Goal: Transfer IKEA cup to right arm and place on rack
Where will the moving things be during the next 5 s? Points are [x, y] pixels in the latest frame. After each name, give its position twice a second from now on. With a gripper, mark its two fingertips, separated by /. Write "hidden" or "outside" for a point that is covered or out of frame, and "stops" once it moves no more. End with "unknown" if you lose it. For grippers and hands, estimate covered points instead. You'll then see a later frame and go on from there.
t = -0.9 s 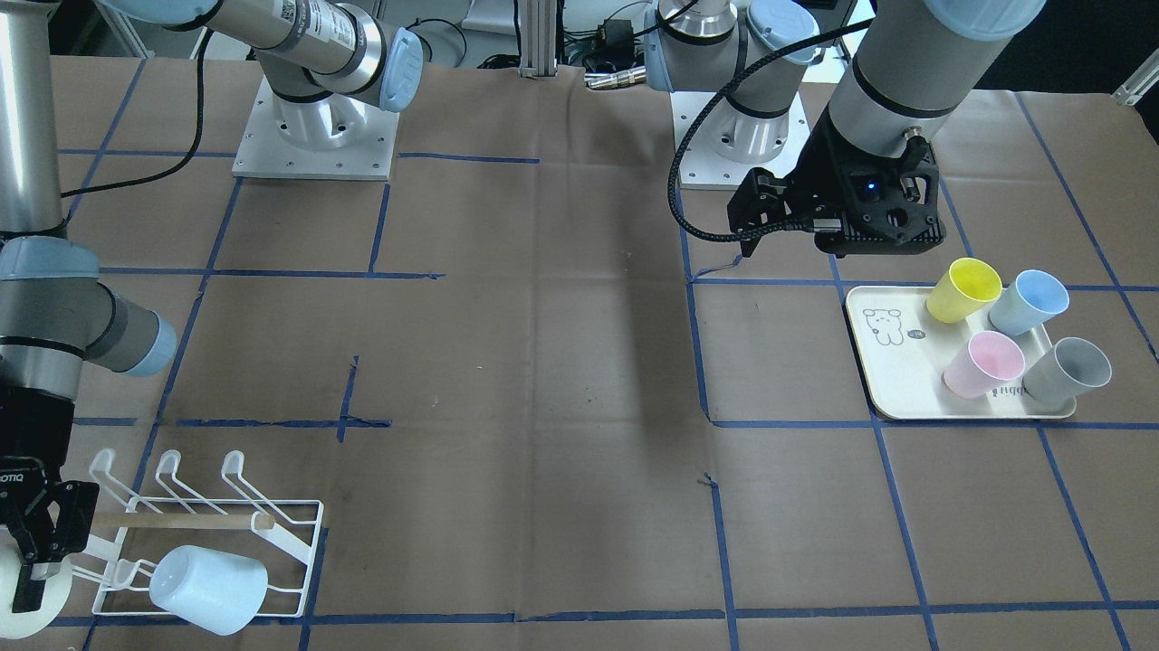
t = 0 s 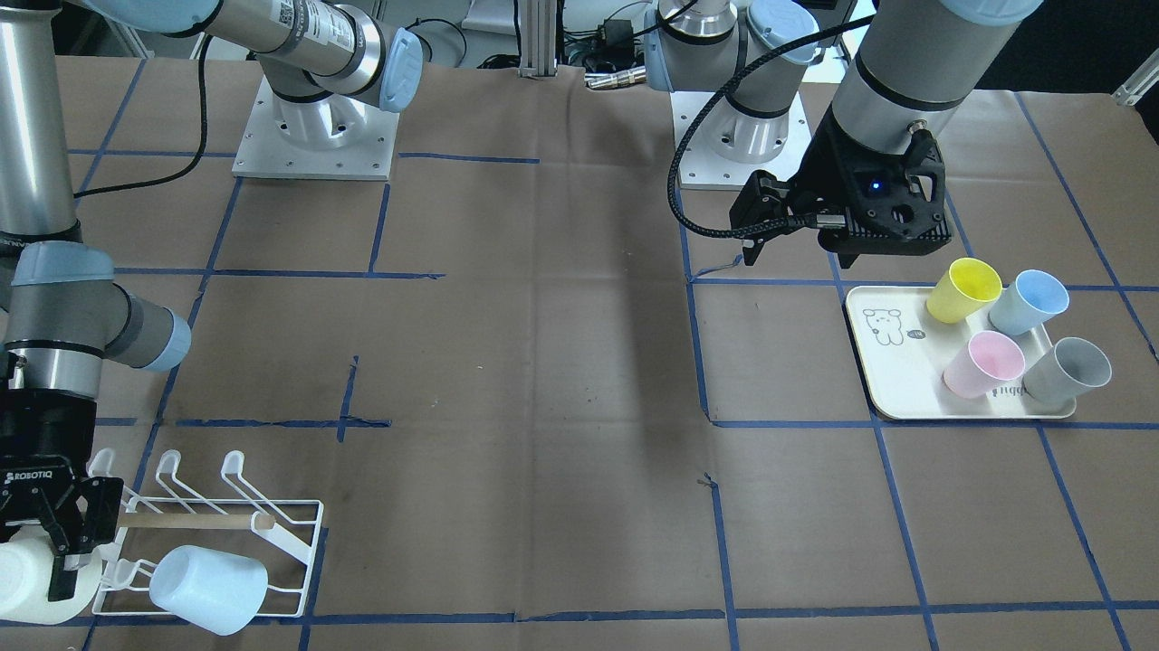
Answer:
white cup: [45, 579] [59, 581] [72, 584] [83, 586] stops
robot's right gripper: [52, 603]/outside [58, 594]/outside [22, 588]/outside outside [51, 481]/outside [179, 418]/[90, 422] [288, 337]/[209, 343] [306, 264]/[218, 267] [328, 239]/[233, 242] [360, 215]/[271, 221] [360, 199]/[273, 202]

